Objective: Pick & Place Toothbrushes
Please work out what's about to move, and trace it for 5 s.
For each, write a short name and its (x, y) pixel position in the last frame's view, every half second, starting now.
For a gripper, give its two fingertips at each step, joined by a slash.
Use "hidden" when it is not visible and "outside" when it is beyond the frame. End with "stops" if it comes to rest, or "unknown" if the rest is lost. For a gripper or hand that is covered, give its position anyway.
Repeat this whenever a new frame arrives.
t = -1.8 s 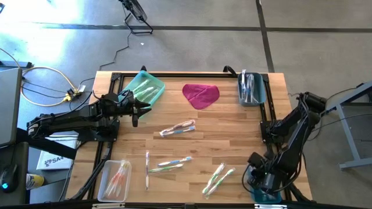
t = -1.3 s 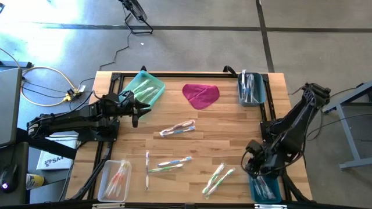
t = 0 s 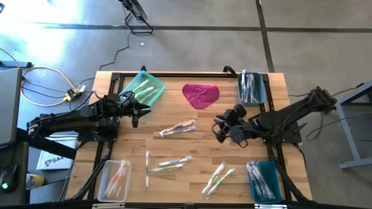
robot's right gripper: (214, 119)/(216, 117) (205, 113)/(207, 110) (189, 122)/(190, 119) (184, 132)/(185, 129) (183, 143)/(183, 140) (176, 151)/(176, 151) (179, 157)/(179, 157) (186, 157)/(186, 152) (186, 160)/(186, 153) (184, 162)/(184, 156) (187, 164)/(187, 158)

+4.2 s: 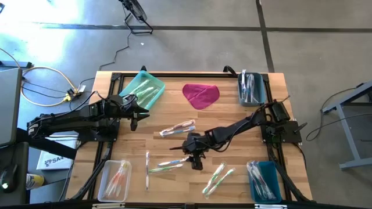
blue wrapped toothbrush: (175, 161) (175, 161) (175, 161) (175, 158) (177, 149) (184, 136) (199, 122) (216, 109) (228, 96) (240, 89) (250, 85)
robot's right gripper: (186, 161)/(185, 155) (185, 163)/(185, 158) (187, 162)/(186, 157) (187, 159)/(186, 158) (187, 157)/(187, 157) (194, 137)/(194, 137) (211, 125)/(211, 125) (227, 117)/(227, 117) (240, 108)/(240, 108) (248, 105)/(248, 105) (255, 99)/(255, 99)

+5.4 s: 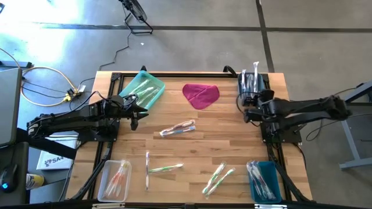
blue wrapped toothbrush: (256, 80) (253, 78) (252, 83) (250, 84) (250, 85) (250, 84) (250, 84) (250, 85) (245, 88) (241, 89) (241, 89)
robot's right gripper: (256, 93)/(256, 93) (253, 90)/(253, 90) (252, 93)/(252, 93) (250, 93)/(251, 93) (250, 93)/(251, 93) (250, 95)/(250, 95) (250, 95)/(250, 95) (250, 97)/(250, 97) (246, 97)/(252, 96) (248, 93)/(250, 93) (244, 98)/(244, 98)

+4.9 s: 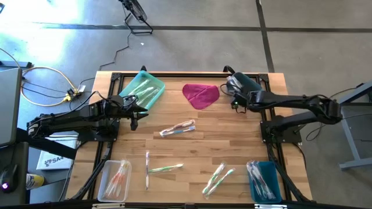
robot's right gripper: (245, 97)/(245, 97) (228, 108)/(228, 108) (206, 108)/(206, 108) (192, 118)/(192, 118) (187, 124)/(187, 124) (176, 132)/(176, 132) (177, 133)/(177, 132) (179, 135)/(180, 130) (181, 130)/(182, 126) (181, 133)/(182, 128) (182, 134)/(183, 129)

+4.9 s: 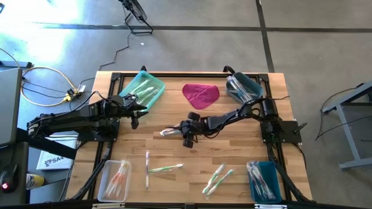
blue wrapped toothbrush: (178, 131) (178, 131) (179, 132) (181, 122) (192, 112) (208, 105) (227, 99) (239, 94) (241, 91) (241, 88) (240, 87)
robot's right gripper: (182, 134)/(183, 129) (182, 133)/(183, 132) (183, 135)/(183, 135) (187, 125)/(187, 124) (192, 118)/(192, 118) (213, 107)/(213, 106) (238, 99)/(238, 98) (243, 104)/(243, 104) (245, 95)/(245, 95) (244, 87)/(244, 87) (246, 87)/(246, 87)

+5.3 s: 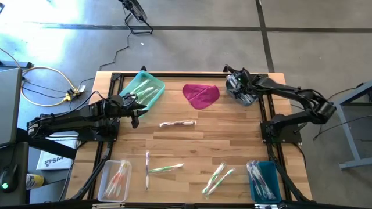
robot's right gripper: (245, 88)/(246, 87) (243, 89)/(247, 87) (226, 91)/(227, 90) (201, 105)/(201, 104) (198, 111)/(199, 110) (191, 117)/(192, 115) (185, 126)/(185, 125) (184, 125)/(185, 122) (185, 122)/(187, 117) stops

